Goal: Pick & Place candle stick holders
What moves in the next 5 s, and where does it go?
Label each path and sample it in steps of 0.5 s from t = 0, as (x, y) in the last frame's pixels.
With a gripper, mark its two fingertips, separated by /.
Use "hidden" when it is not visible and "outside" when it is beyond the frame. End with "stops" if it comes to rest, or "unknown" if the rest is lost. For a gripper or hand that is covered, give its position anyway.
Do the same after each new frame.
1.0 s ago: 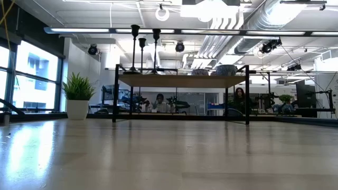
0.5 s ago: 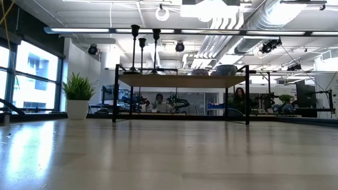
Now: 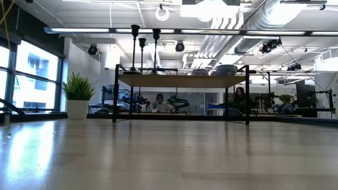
robot's left gripper: outside outside outside (72, 19)/(72, 19) (73, 39)/(72, 39) (79, 46)/(79, 46) (86, 53)/(86, 53) (86, 52)/(86, 52) (88, 54)/(88, 54) stops
robot's right gripper: outside outside outside (266, 12)/(266, 12) (263, 20)/(263, 20) (259, 25)/(259, 25) (257, 32)/(257, 32) (254, 44)/(254, 44) (255, 52)/(255, 52) (256, 61)/(256, 61) (256, 61)/(256, 61)

